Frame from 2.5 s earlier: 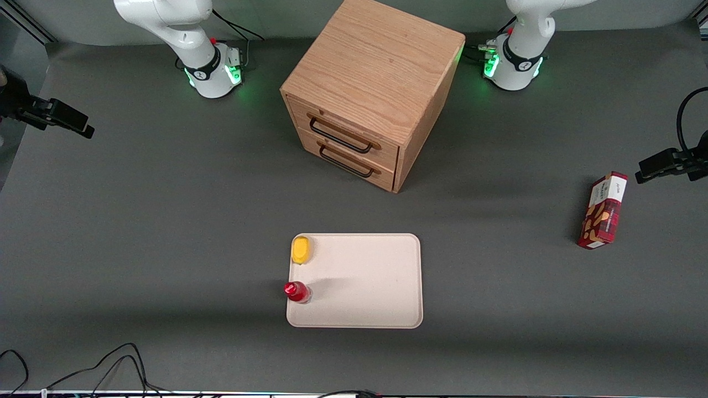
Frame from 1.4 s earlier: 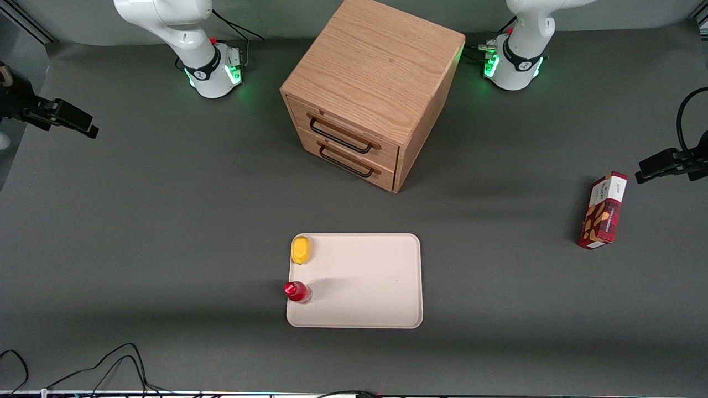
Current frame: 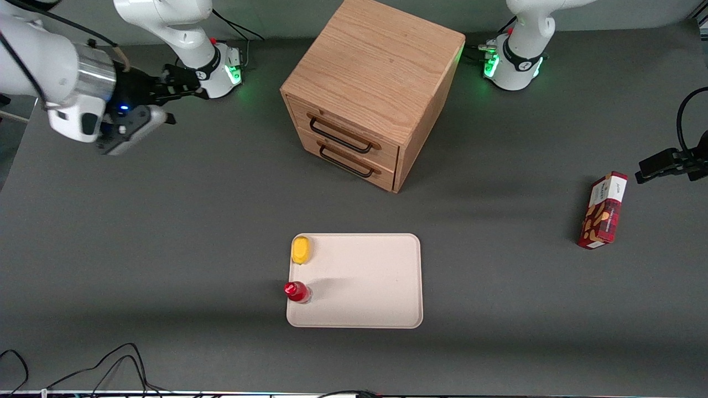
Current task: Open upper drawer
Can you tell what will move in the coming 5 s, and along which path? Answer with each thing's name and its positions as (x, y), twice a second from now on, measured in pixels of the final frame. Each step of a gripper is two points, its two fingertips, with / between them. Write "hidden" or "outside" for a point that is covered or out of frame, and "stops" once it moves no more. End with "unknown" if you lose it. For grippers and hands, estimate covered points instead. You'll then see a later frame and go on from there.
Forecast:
gripper: (175, 119)/(206, 96) (233, 131)/(257, 100) (277, 157)/(299, 126) (313, 172)/(331, 142) (321, 172)/(338, 143) stops

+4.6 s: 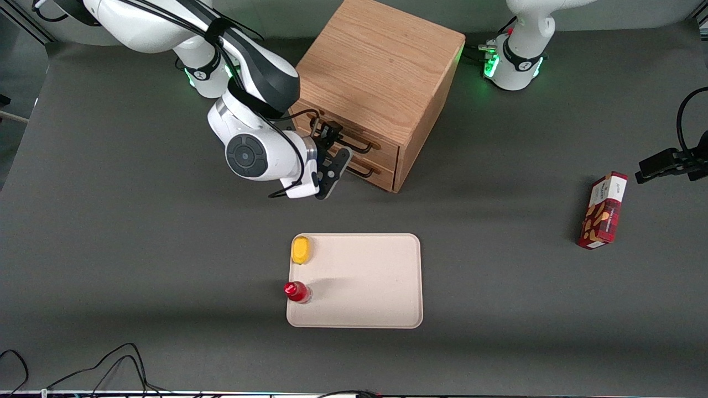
wooden upper drawer with black handle: (365, 94) (359, 104) (353, 113) (348, 123) (342, 131) (339, 138) (335, 144) (331, 151) (326, 158) (322, 166) (320, 168)
gripper: (323, 166)/(340, 137) (324, 168)/(341, 139) (316, 184)/(334, 156) (303, 199)/(321, 172) (299, 207)/(316, 179) (295, 215)/(313, 187) (292, 222)/(309, 195) (287, 227)/(304, 200) (278, 235)/(295, 207) (275, 247)/(292, 219) (273, 253)/(289, 223)

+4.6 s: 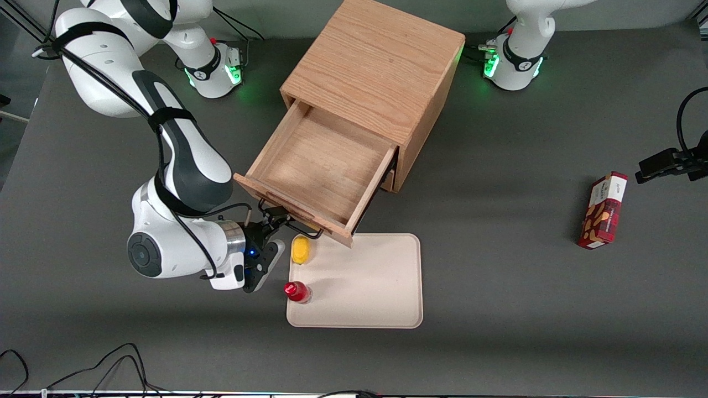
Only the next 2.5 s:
gripper: (275, 249)/(292, 221) (272, 254)/(288, 225) (269, 257)/(286, 226) (224, 241)/(246, 203) (138, 191)/(179, 164) (76, 126)/(121, 115)

